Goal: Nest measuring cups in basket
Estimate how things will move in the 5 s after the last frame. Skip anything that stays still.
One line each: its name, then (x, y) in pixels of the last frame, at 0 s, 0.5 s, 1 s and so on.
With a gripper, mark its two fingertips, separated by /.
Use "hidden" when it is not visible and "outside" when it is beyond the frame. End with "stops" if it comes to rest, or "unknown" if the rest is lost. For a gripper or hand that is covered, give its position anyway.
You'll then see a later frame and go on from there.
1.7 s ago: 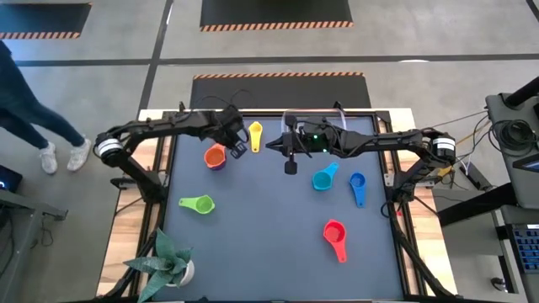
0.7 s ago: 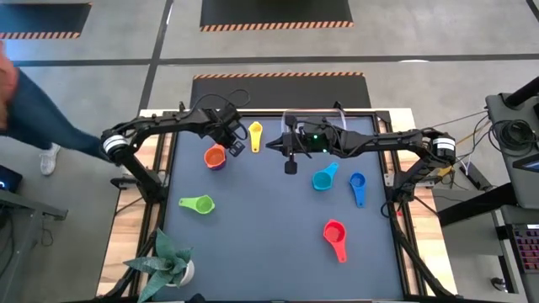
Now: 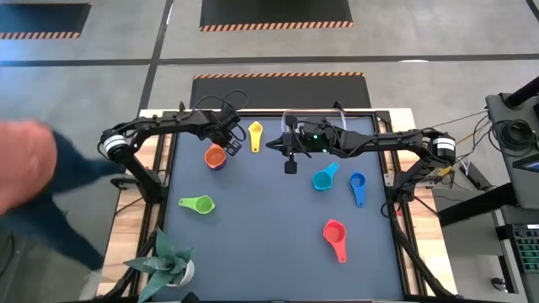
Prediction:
robot's left gripper: (227, 140)/(227, 140) (226, 140)/(226, 140) (224, 140)/(224, 140) (231, 136)/(231, 136) (240, 162)/(240, 162) (245, 192)/(245, 192) (250, 202)/(250, 202) (244, 198)/(244, 198) stops
robot's right gripper: (266, 145)/(266, 145) (266, 145)/(266, 145) (266, 145)/(266, 145) (266, 145)/(266, 145) (266, 146)/(266, 146) (276, 164)/(276, 164) (291, 195)/(291, 195) (298, 211)/(298, 211) (329, 228)/(329, 228) (334, 237)/(334, 237) (326, 241)/(330, 236)

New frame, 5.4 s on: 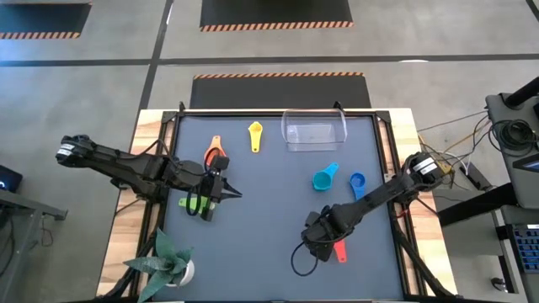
red measuring cup: (335, 238) (321, 227) (307, 215) (294, 203) hidden hidden hidden (230, 142) (219, 146) stops
robot's left gripper: (241, 195)/(241, 195) (241, 195)/(241, 195) (236, 191)/(236, 191) (223, 174)/(223, 174) (214, 155)/(214, 155) stops
robot's right gripper: (325, 243)/(329, 234) (326, 239)/(326, 238) (316, 232)/(316, 232) (291, 201)/(291, 201) (264, 173)/(264, 172) (254, 153)/(253, 153) (246, 149)/(246, 149) (233, 152)/(233, 152) (226, 153)/(226, 153) (228, 150)/(227, 150) (221, 152)/(221, 152)

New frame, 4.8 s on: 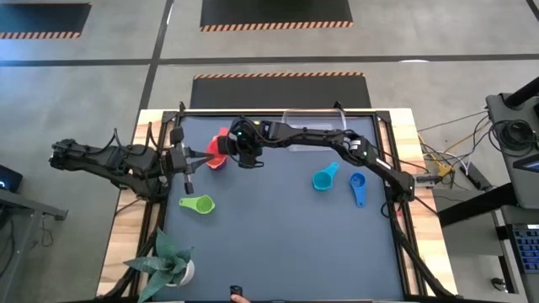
robot's left gripper: (214, 155)/(214, 155) (215, 156)/(215, 156) (215, 156)/(215, 156) (215, 156)/(215, 156) (215, 156)/(215, 156) (215, 156)/(215, 156) (226, 161)/(226, 161) (235, 157)/(235, 157) (236, 151)/(236, 151) (235, 149)/(235, 149) (230, 149)/(230, 149)
robot's right gripper: (226, 152)/(226, 152) (221, 151)/(221, 151) (224, 153)/(223, 153) (224, 155)/(222, 154) (224, 148)/(222, 148) (242, 146)/(242, 146) (262, 164)/(262, 164) (269, 172)/(269, 172) (277, 166)/(277, 166) (284, 165)/(284, 165) (286, 164)/(286, 164)

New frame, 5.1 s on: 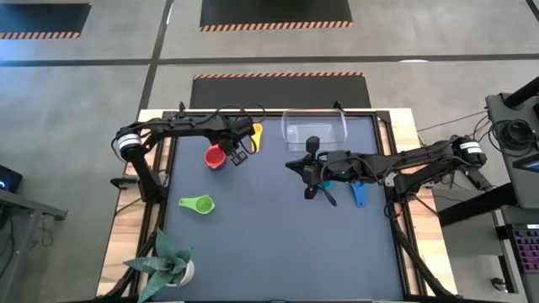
robot's left gripper: (231, 148)/(231, 148) (227, 142)/(227, 142) (224, 143)/(224, 143) (228, 139)/(228, 139) (212, 140)/(212, 140) (204, 145)/(204, 145) (203, 152)/(203, 152) stops
robot's right gripper: (286, 164)/(286, 164) (285, 164)/(285, 164) (286, 165)/(286, 165) (286, 158)/(286, 158) (285, 142)/(285, 142) (255, 125)/(255, 125) (235, 118)/(235, 118) (231, 121)/(231, 121) (228, 124)/(228, 124) (226, 131)/(226, 131) (226, 131)/(226, 131)

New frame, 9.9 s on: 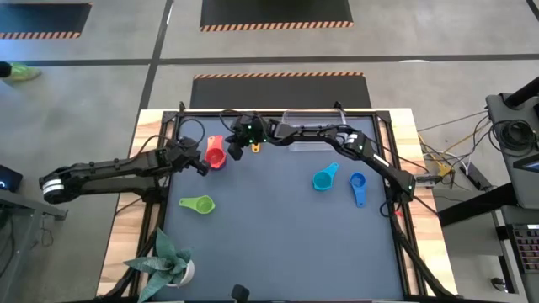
robot's left gripper: (201, 152)/(201, 152) (201, 152)/(201, 152) (201, 152)/(201, 152) (203, 152)/(203, 152) (203, 154)/(203, 154) (203, 154)/(203, 154) (205, 152)/(205, 152) (208, 144)/(208, 144) (215, 138)/(215, 138) (226, 141)/(226, 141) (224, 145)/(224, 145)
robot's right gripper: (226, 139)/(226, 139) (224, 144)/(224, 144) (220, 144)/(220, 144) (223, 141)/(223, 141) (223, 143)/(223, 143) (220, 144)/(220, 144) (220, 144)/(220, 144) (221, 141)/(221, 140) (224, 149)/(224, 149) (232, 154)/(232, 154) (232, 153)/(232, 153)

